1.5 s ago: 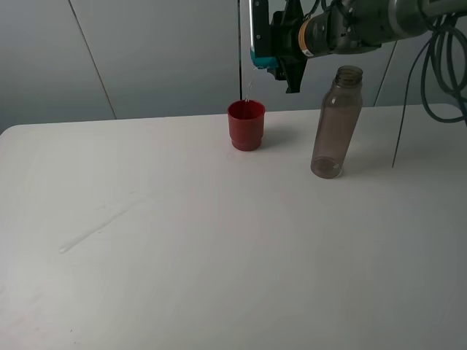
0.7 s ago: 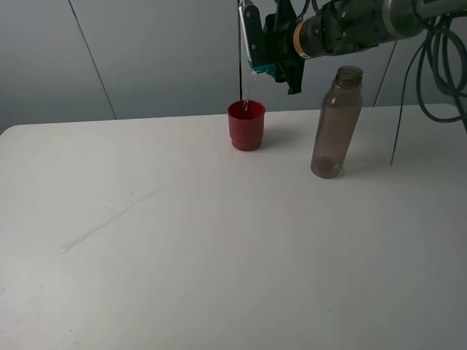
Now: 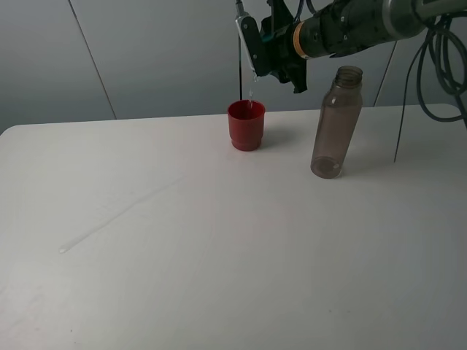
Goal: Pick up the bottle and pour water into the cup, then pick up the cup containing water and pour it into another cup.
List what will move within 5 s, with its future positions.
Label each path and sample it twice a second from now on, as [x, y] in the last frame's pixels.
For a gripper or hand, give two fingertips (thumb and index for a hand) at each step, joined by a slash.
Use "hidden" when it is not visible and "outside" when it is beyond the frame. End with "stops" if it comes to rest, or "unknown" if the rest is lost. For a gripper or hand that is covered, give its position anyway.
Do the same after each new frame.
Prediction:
teal translucent cup: [269, 55] [269, 54] [270, 53] [251, 21] [222, 14] [227, 59] [241, 114] [252, 164] [254, 184] [254, 185] [243, 177]
black robot gripper: [260, 35]/[271, 71] [259, 35]/[273, 71] [258, 36]/[275, 70] [248, 10]/[251, 41] [201, 5]/[218, 9] [196, 65]/[223, 42] [215, 128]/[241, 99] [231, 180]/[253, 150] [232, 202]/[253, 164] [228, 181]/[255, 136] [273, 158]/[294, 130]

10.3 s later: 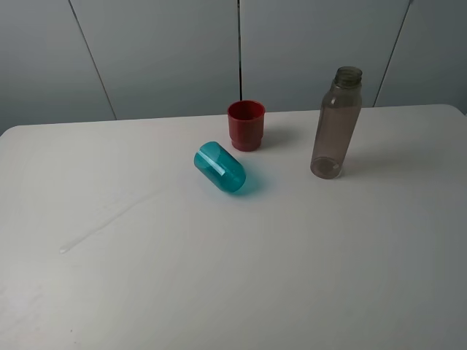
teal translucent cup: [220, 167] [220, 167] [221, 170] [239, 188] [292, 227] [328, 233] [336, 235] stops
red cup: [246, 125] [246, 125] [246, 125] [246, 125] [246, 125] [246, 125] [247, 129] [247, 197] [250, 243] [256, 253] [257, 254]
human hand with bead bracelet: outside outside [288, 202]/[258, 164] [237, 202]/[218, 164] [298, 218]/[290, 191] [279, 106]/[259, 87] [254, 117]/[222, 92] [270, 198]/[218, 182] outside outside outside

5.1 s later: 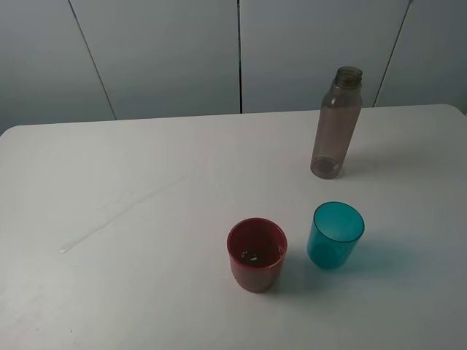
orange cloth: hidden hidden hidden hidden [94, 233] [98, 242] [149, 161] [202, 77] [101, 195] [135, 197] [211, 111]
human hand with bead bracelet: outside outside outside outside [146, 205]/[116, 217] [155, 239]/[126, 242] outside outside [93, 175]/[56, 192] [176, 164]/[155, 169] [231, 83]/[216, 80]

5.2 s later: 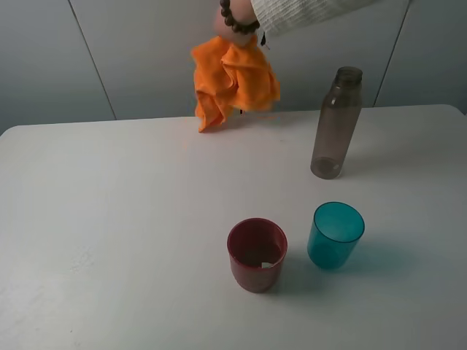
red cup: [257, 254] [257, 254] [257, 254] [257, 254] [257, 254] [257, 254] [257, 253] [256, 243] [366, 140] [426, 65] [400, 50]
orange cloth: [233, 80] [355, 159] [382, 66] [252, 98] [254, 122] [265, 18] hidden hidden hidden hidden hidden
human hand with bead bracelet: [242, 49]/[227, 44] outside outside [232, 79]/[217, 60] [252, 128]/[239, 114] outside outside [279, 258]/[228, 210] [392, 142]/[338, 108] [448, 62]/[399, 35] [412, 59]/[375, 24]

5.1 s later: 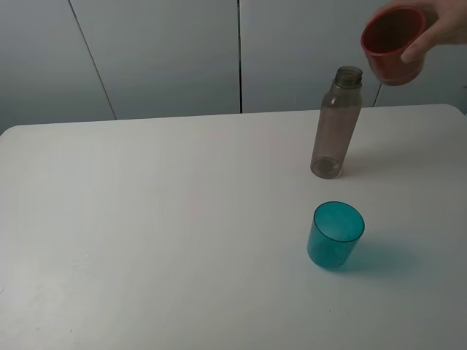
red cup: [394, 46] [386, 42] [383, 31] [382, 27] [377, 33] [372, 38] [370, 37] [368, 36] [362, 40] [371, 18] [246, 163]
human hand with bead bracelet: [404, 58]/[369, 22] [390, 64]/[357, 20] [384, 59]/[353, 11] [387, 58]/[352, 9] [383, 64]/[347, 14] [379, 70]/[342, 19] [376, 69]/[339, 15] [372, 68]/[338, 13] [368, 70]/[336, 19] [366, 54]/[342, 4] [259, 180]/[226, 139]

